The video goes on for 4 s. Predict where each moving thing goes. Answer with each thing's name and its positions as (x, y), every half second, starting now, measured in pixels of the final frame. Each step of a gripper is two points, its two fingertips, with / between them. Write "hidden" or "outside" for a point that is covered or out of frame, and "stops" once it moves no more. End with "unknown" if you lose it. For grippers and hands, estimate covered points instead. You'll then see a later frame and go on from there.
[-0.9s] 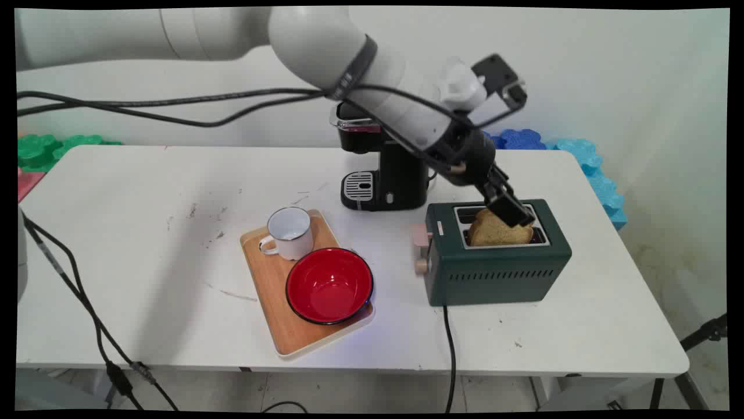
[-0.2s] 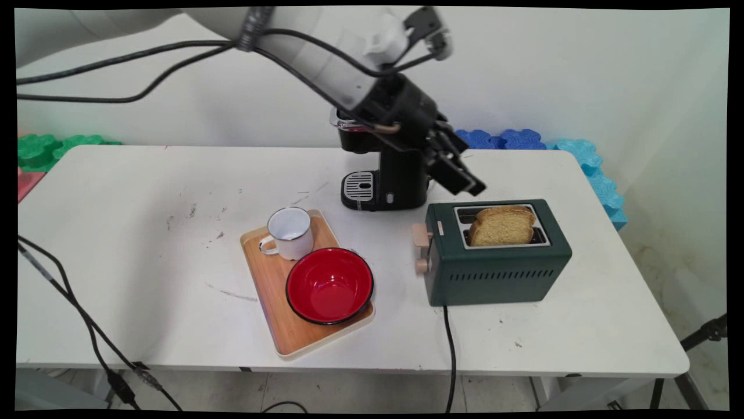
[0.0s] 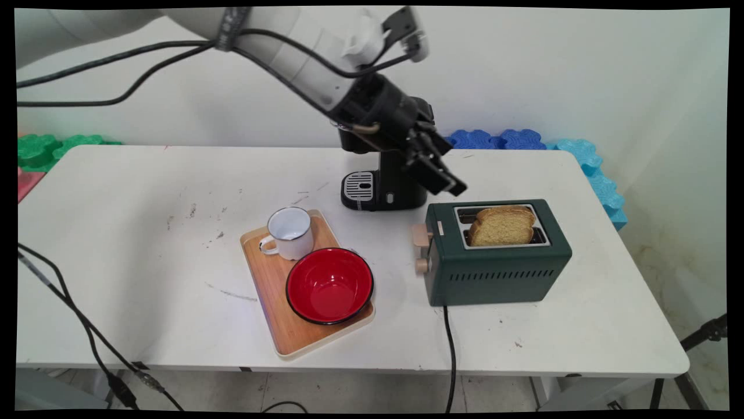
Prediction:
slice of bread: (501, 234) (501, 234) (501, 234) (501, 234) (501, 234) (501, 235) (500, 242) (499, 247) (499, 250)
slice of bread: (503, 223) (503, 223) (503, 223) (503, 223) (503, 223) (503, 225) (503, 232) (501, 237) (501, 240)
beige toaster lever: (421, 235) (421, 235) (421, 235) (421, 235) (421, 235) (421, 238) (421, 244) (420, 250) (420, 253)
black robot gripper: (459, 193)/(448, 147) (430, 208)/(433, 200) (423, 208)/(427, 203) (424, 219)/(427, 213) (424, 229)/(428, 223) (426, 235)/(429, 229) (427, 241)/(430, 235) (424, 246)/(428, 240) (423, 248)/(427, 242)

